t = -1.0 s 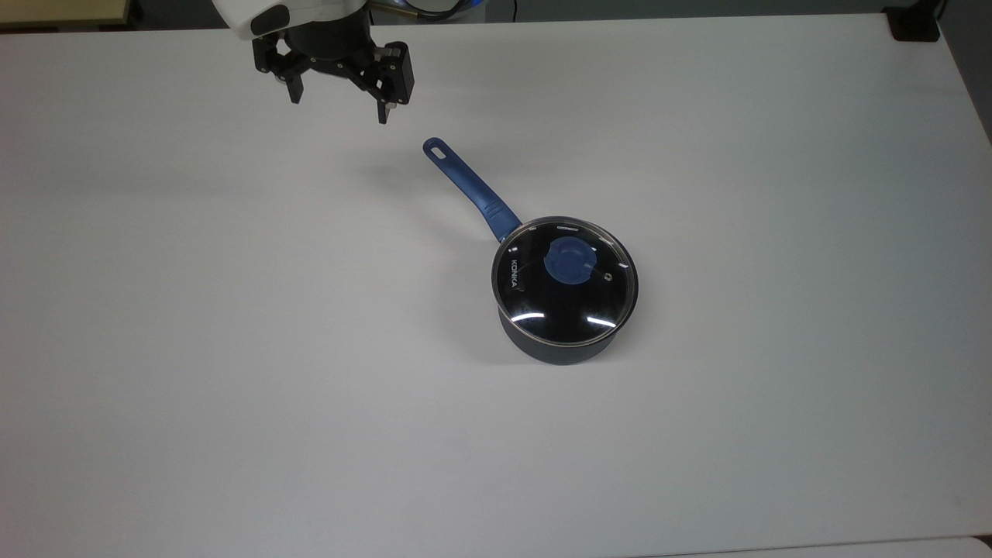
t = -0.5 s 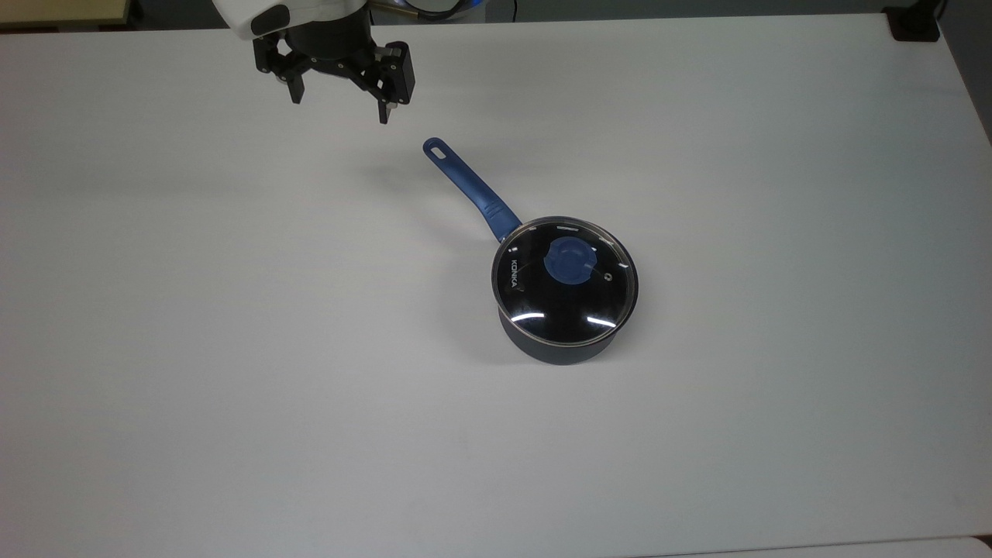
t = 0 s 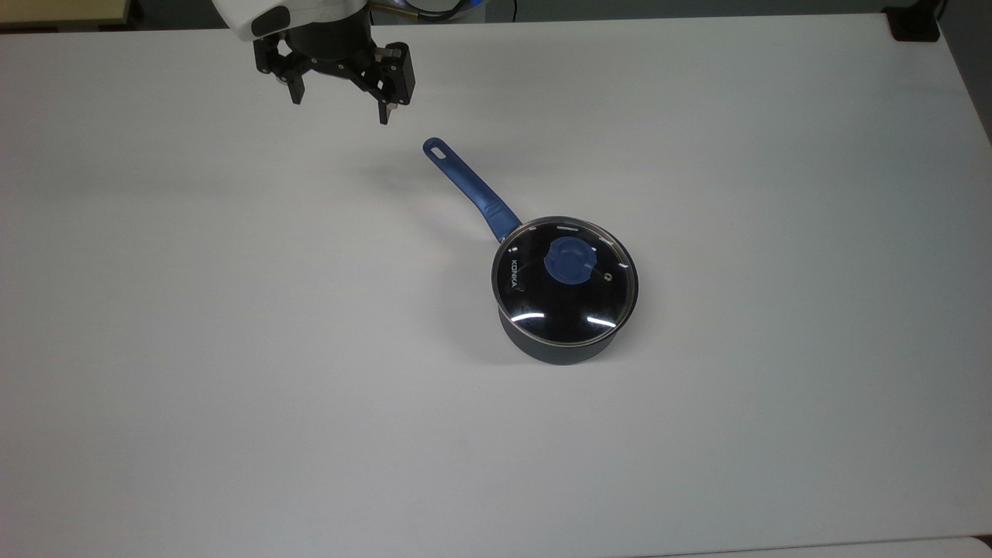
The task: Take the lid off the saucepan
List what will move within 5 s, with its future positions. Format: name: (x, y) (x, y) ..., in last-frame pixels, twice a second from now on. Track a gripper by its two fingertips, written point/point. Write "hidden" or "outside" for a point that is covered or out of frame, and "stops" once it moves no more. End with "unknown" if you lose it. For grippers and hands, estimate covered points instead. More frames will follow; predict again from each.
glass lid with blue knob: (564, 279) (564, 279) (564, 279) (564, 279) (565, 280) (566, 281) (563, 281) (557, 274) (499, 255) (324, 234) (255, 273)
gripper: (301, 96)/(380, 115) (320, 99)/(399, 116) (442, 168)/(520, 182) (527, 237)/(603, 258) (552, 254)/(624, 271) (548, 260)/(611, 274) (533, 256)/(600, 270) (541, 260)/(590, 271) (511, 220)/(564, 233) (281, 198)/(329, 215) (231, 251)/(272, 267)

